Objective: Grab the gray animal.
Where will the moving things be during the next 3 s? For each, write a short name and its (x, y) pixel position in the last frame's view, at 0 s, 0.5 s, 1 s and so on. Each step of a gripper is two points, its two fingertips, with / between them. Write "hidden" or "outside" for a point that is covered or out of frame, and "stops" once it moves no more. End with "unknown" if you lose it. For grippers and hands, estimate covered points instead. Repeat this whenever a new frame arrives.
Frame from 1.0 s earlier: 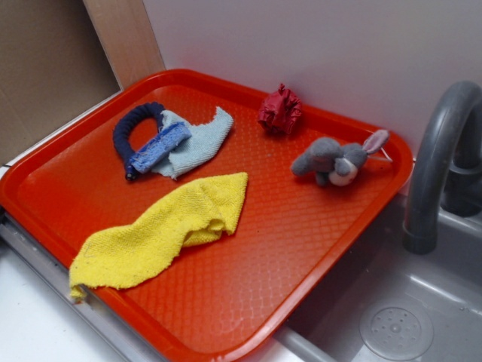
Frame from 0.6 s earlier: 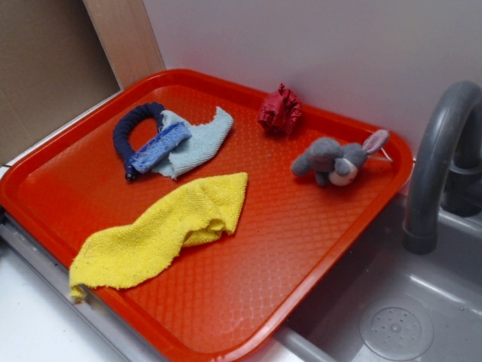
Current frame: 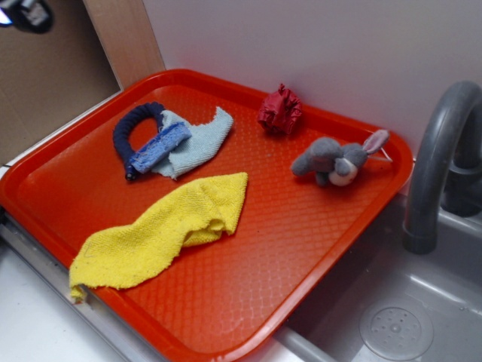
gray plush bunny: (336, 160) (336, 160) (336, 160) (335, 160) (332, 160) (331, 158) (282, 121)
robot's right gripper: (16, 23)/(46, 29) (177, 63)/(206, 73) (284, 122)/(321, 139) (311, 130)/(357, 156) (311, 150)/(352, 181) (315, 159)/(343, 182) (269, 125)/(298, 142)

